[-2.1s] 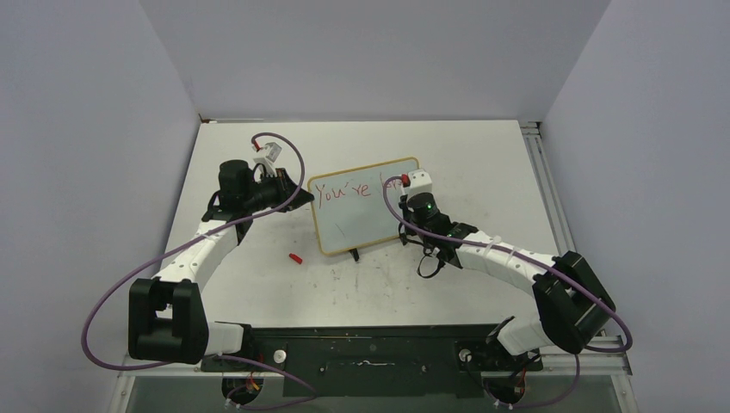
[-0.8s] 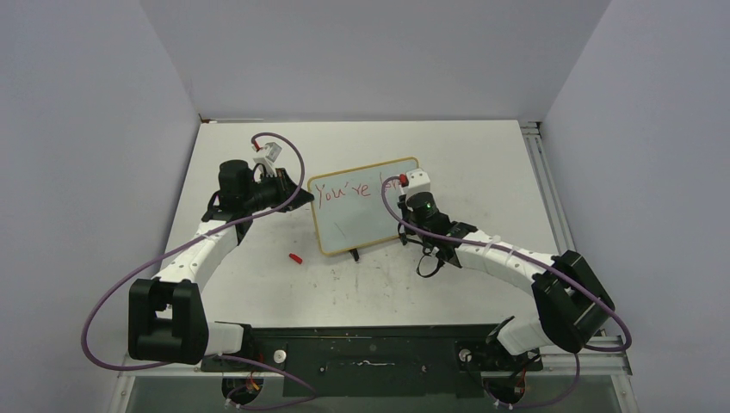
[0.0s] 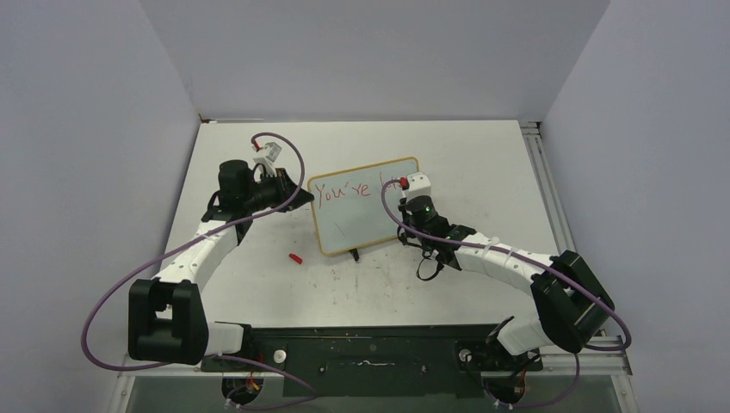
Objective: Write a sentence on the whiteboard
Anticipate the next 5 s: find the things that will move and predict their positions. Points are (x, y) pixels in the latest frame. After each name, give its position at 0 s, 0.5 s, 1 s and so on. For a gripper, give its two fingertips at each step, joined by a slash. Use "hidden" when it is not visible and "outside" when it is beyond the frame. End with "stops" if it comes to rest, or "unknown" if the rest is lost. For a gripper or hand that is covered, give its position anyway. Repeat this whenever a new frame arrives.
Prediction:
robot's right gripper: (408, 217)/(413, 216) (414, 214)/(419, 213) (413, 214)/(418, 212) (412, 212)/(417, 211) (413, 219)/(418, 218) (414, 214)/(419, 212) (412, 203)/(417, 201) (412, 207)/(417, 206) (415, 218)/(420, 216) (421, 218)/(426, 217) (428, 207)/(434, 206)

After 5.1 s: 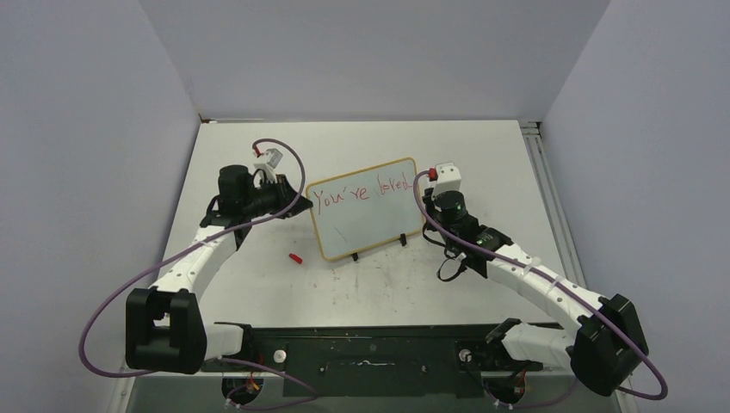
white marker with red tip: hidden hidden hidden hidden hidden hidden hidden hidden (391, 272) (384, 293) (383, 295)
robot's left gripper: (310, 202)/(311, 202) (310, 203)/(312, 203) (311, 191)/(313, 191) (313, 182)/(315, 182) (314, 183)/(316, 184) (314, 192)/(315, 193) (301, 195)/(314, 197) (279, 189)/(304, 198) (339, 249)/(351, 278) (358, 283)/(361, 312) (362, 292)/(364, 314)
robot's right gripper: (429, 207)/(434, 205) (430, 206)/(436, 205) (430, 206)/(436, 205) (430, 206)/(436, 205) (430, 207)/(435, 206) (430, 207)/(435, 206) (415, 221)/(420, 219) (401, 245)/(406, 243) (389, 284)/(393, 282) (385, 311)/(388, 308) (379, 319)/(381, 316)

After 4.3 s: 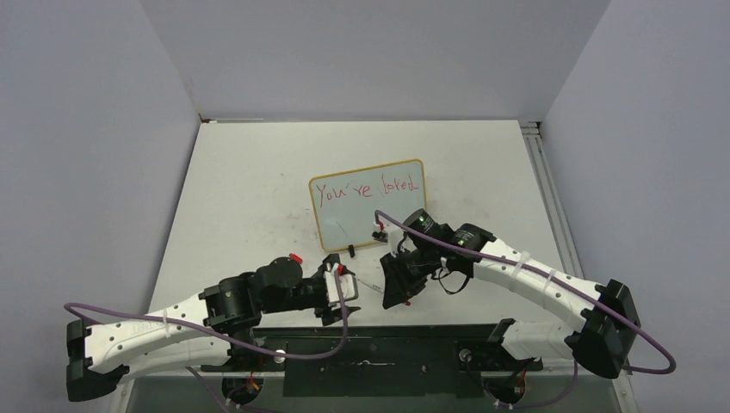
white marker with red tip: (384, 292) (383, 294) (382, 297) (381, 299) (378, 298) (376, 296) (382, 287) (405, 261) (399, 248) (376, 246) (366, 244)
robot's left gripper: (355, 276)/(360, 305) (361, 289)/(364, 315) (367, 308)/(367, 311) (366, 303)/(366, 307) (366, 303)/(366, 307) (366, 301)/(366, 305) (355, 268)/(365, 301) (304, 216)/(329, 235) (277, 196)/(300, 201) (292, 204)/(309, 205) (308, 209)/(320, 207)
robot's right gripper: (385, 306)/(388, 304) (381, 315)/(384, 313) (378, 322)/(380, 319) (374, 309)/(388, 293) (370, 302)/(380, 293) (371, 303)/(376, 298) (384, 285)/(387, 282) (403, 259)/(408, 257) (396, 249)/(400, 247) (371, 245)/(375, 242) (363, 242)/(367, 239)

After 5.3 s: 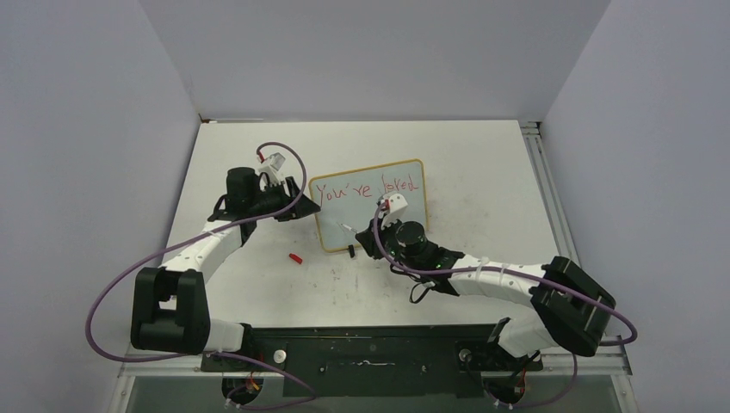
robot's right gripper: (357, 235)/(362, 233) (356, 233)/(360, 231) (355, 231)/(359, 229) (352, 229)/(356, 227) (351, 230)/(356, 228) (352, 234)/(356, 232) (356, 237)/(361, 234) (356, 230)/(360, 228) (356, 218)/(360, 216) (356, 221)/(361, 219) (357, 234)/(362, 232)

